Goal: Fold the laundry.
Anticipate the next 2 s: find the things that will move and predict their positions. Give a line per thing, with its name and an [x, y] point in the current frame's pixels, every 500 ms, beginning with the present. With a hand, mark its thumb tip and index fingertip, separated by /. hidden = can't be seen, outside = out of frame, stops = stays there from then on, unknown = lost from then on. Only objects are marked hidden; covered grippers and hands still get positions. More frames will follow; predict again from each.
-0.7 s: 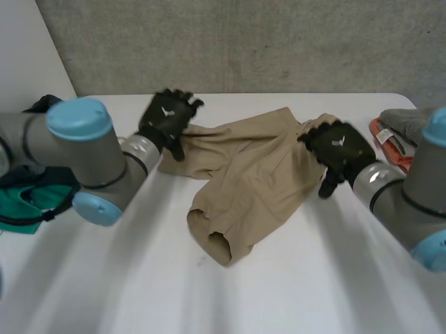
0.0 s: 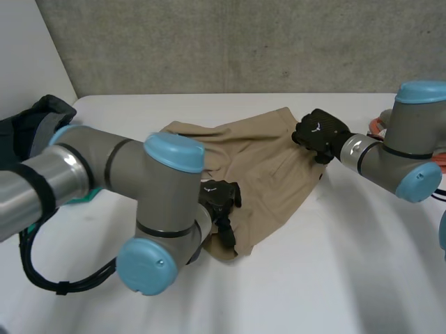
tan shirt: [249, 171] [246, 123] [243, 74] [241, 76] [242, 154]
left robot hand: [231, 246]/[238, 205] outside outside outside [152, 197]/[163, 187]
right robot hand: [316, 159]/[295, 141] outside outside outside [305, 205]/[290, 193]

